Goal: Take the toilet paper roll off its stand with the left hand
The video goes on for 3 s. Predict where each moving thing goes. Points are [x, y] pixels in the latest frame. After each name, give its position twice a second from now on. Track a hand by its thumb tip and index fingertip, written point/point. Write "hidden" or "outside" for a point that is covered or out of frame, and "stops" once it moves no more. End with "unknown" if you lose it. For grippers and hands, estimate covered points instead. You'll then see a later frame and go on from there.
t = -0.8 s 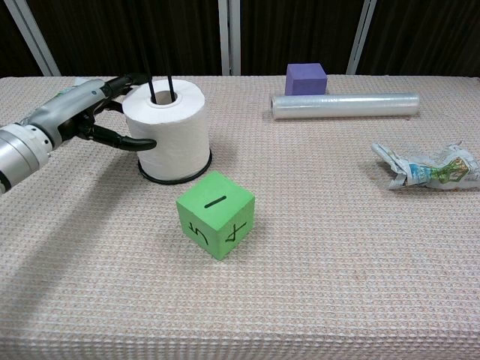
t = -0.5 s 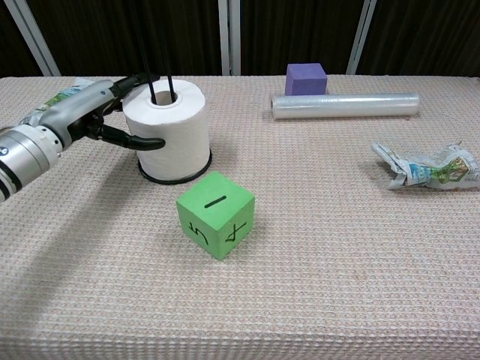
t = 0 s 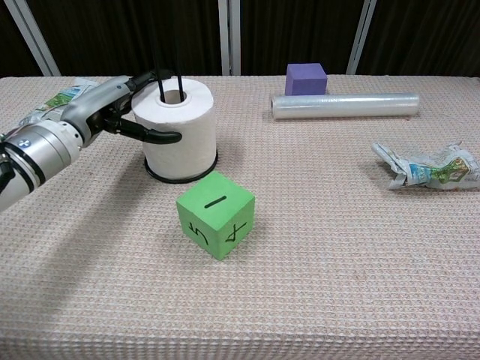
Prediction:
white toilet paper roll: [176, 128] [170, 98] [166, 79] hidden [28, 47] [48, 143] [41, 148]
black wire roll stand: [175, 102] [175, 100] [182, 101] [191, 105] stops
left robot hand: [180, 137]/[172, 73] [173, 106]/[166, 41] [169, 88]/[163, 22] outside outside [45, 158]/[36, 74] outside

